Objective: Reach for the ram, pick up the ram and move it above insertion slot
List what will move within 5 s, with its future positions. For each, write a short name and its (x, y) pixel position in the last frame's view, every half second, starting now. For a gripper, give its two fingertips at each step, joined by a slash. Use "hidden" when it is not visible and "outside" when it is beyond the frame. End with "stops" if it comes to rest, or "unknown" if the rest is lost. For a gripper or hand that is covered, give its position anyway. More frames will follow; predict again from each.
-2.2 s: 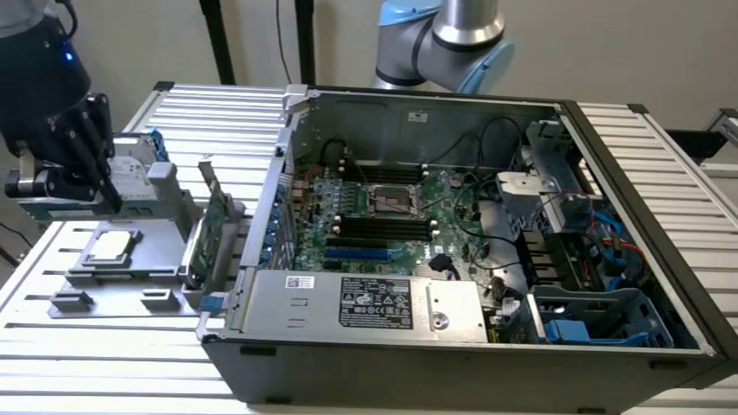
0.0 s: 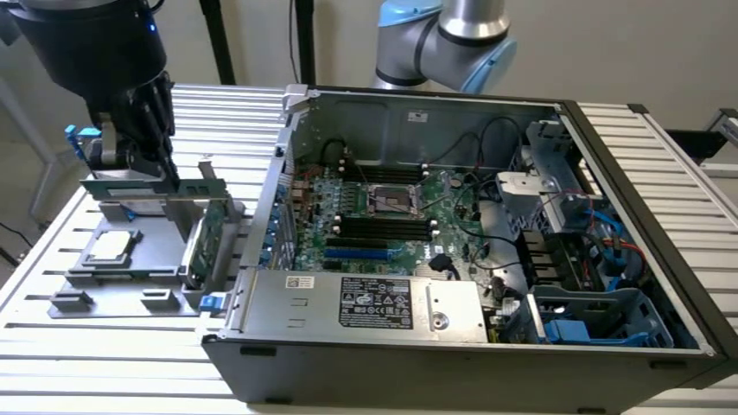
green RAM stick: (156, 189) (171, 185) (186, 181) (200, 177) (215, 173) (231, 170) (246, 166) (260, 162) (276, 158) (292, 153) (306, 150)
gripper: (194, 188)/(193, 191) (208, 183)/(208, 186) (223, 179)/(223, 182) (240, 176)/(240, 179) (256, 173)/(256, 176) (271, 170)/(272, 173) (285, 166)/(285, 168) (298, 161)/(298, 164) (312, 157)/(313, 160) (327, 155)/(327, 157) (341, 152)/(342, 154)

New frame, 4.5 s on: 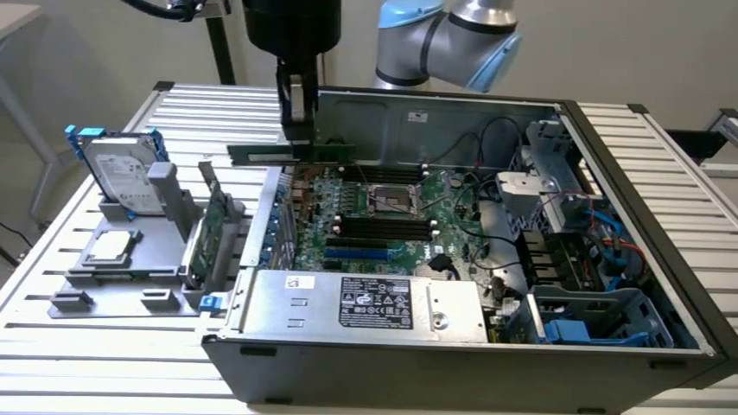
green RAM stick: (292, 153) (306, 150) (321, 148) (336, 145) (351, 142) (361, 138) (370, 133) (377, 127) (380, 124) stops
gripper: (327, 155)/(327, 157) (341, 152)/(342, 154) (355, 149)/(356, 152) (369, 146)/(369, 149) (381, 143)/(381, 145) (392, 139)/(392, 141) (400, 134)/(401, 136) (404, 128)/(405, 130) (407, 124)/(407, 126) stops

